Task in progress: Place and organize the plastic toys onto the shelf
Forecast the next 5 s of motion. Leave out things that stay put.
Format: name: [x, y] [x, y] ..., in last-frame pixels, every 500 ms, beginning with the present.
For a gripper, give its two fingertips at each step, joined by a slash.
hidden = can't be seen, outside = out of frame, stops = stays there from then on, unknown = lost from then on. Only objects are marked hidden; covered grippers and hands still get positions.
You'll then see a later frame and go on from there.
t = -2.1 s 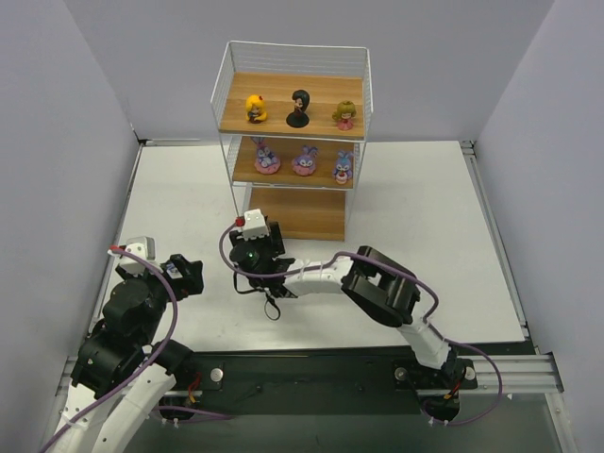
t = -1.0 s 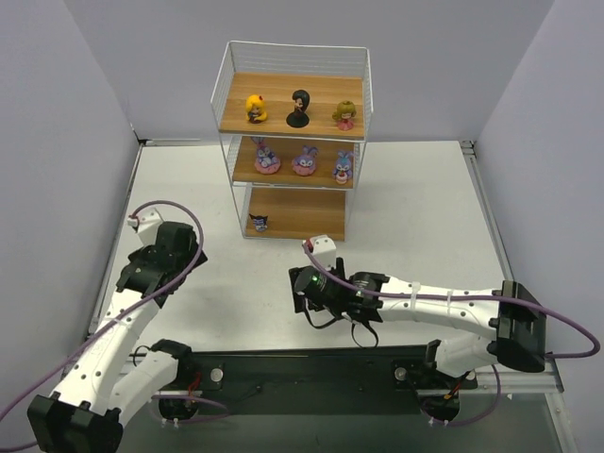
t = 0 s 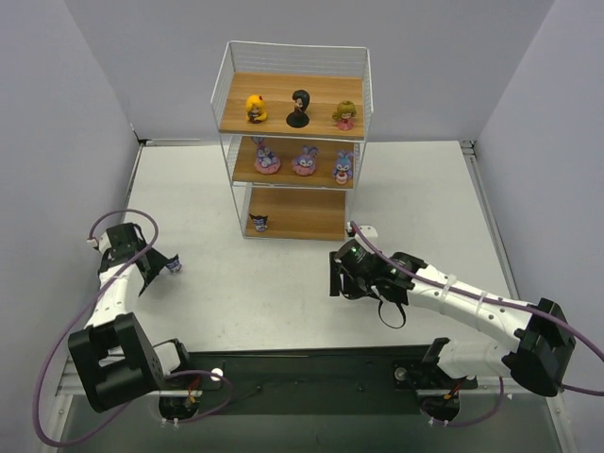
small purple toy figure: hidden [153, 272] [153, 272] [146, 261] [177, 245] [228, 260] hidden hidden hidden hidden hidden
robot's left gripper: [144, 287]/[160, 267] [143, 283]/[160, 263] [145, 278]/[157, 263] [137, 268]/[150, 252] [168, 245]/[184, 232] [245, 269]/[263, 262] [288, 246]/[305, 241] [289, 237]/[307, 234] [285, 243]/[303, 239] [285, 241]/[302, 236] [288, 231]/[304, 226]
robot's right gripper: [333, 288]/[356, 287] [338, 284]/[361, 284] [342, 283]/[363, 284] [344, 284]/[366, 285] [352, 284]/[374, 286] [375, 287]/[397, 292] [386, 291]/[409, 297] [389, 292]/[412, 298] stops

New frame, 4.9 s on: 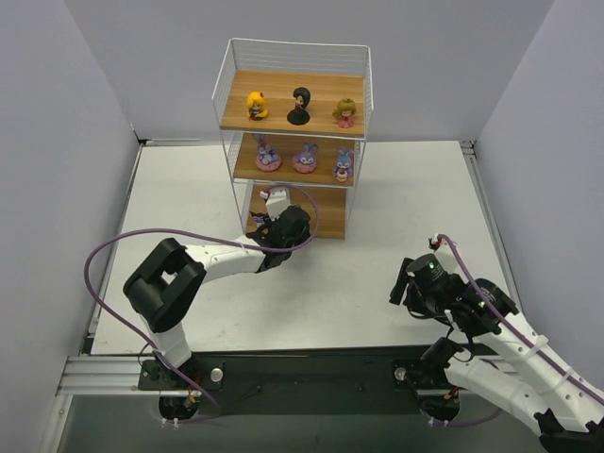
robot's left gripper: [288, 232]/[304, 227] [286, 231]/[302, 225] [283, 226]/[299, 220] [284, 224]/[300, 217] [282, 224]/[303, 216] [282, 223]/[304, 216] [277, 233]/[300, 227] [214, 240]/[239, 229] [154, 269]/[178, 252] [160, 272]/[181, 252] [161, 268]/[179, 247]
robot's right gripper: [392, 295]/[414, 301] [393, 297]/[414, 304] [393, 298]/[414, 304] [392, 299]/[414, 305] [392, 299]/[413, 305] [392, 299]/[413, 305] [389, 299]/[410, 305] [319, 298]/[342, 293] [248, 300]/[268, 291] [257, 282]/[278, 275] [282, 275]/[303, 270]

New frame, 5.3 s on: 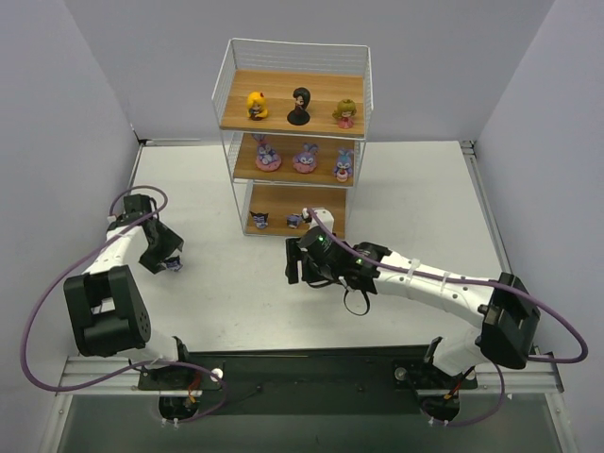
black-eared purple toy figure: [173, 264] [175, 261] [243, 256] [278, 274] [293, 288] [296, 294] [297, 295] hidden hidden hidden hidden
robot's left gripper: [164, 269]/[179, 251] [169, 265]/[178, 254] [238, 255]/[238, 255] [267, 271]/[267, 271] [287, 282]/[287, 282] [287, 302]/[293, 287] [271, 292]/[285, 268] [216, 265]/[239, 249] [214, 277]/[240, 269] stops
robot's right gripper: [288, 272]/[309, 268] [300, 271]/[321, 268] [315, 268]/[337, 267] [328, 272]/[350, 270] [314, 288]/[333, 277] [309, 295]/[327, 285] [312, 297]/[331, 288] [297, 314]/[317, 302] [284, 303]/[303, 296] [295, 298]/[302, 297] [303, 269]/[311, 268]

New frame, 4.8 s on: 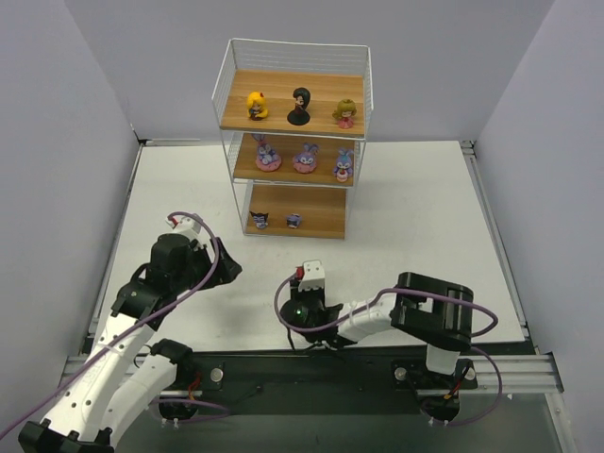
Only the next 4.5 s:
robot's left gripper: [215, 273]/[240, 267] [210, 272]/[236, 265] [208, 272]/[234, 264] [207, 271]/[232, 263] [208, 272]/[233, 264] [208, 272]/[233, 264] [208, 272]/[233, 264] [199, 267]/[225, 259] [195, 265]/[221, 257] [194, 264]/[220, 256]
robot's right gripper: [298, 287]/[306, 285] [302, 240]/[310, 240] [310, 234]/[317, 234] [316, 230]/[324, 231] [323, 227]/[331, 228] [320, 226]/[335, 229] [314, 238]/[334, 239] [333, 245]/[358, 248] [394, 255]/[421, 262] [398, 261]/[426, 267]

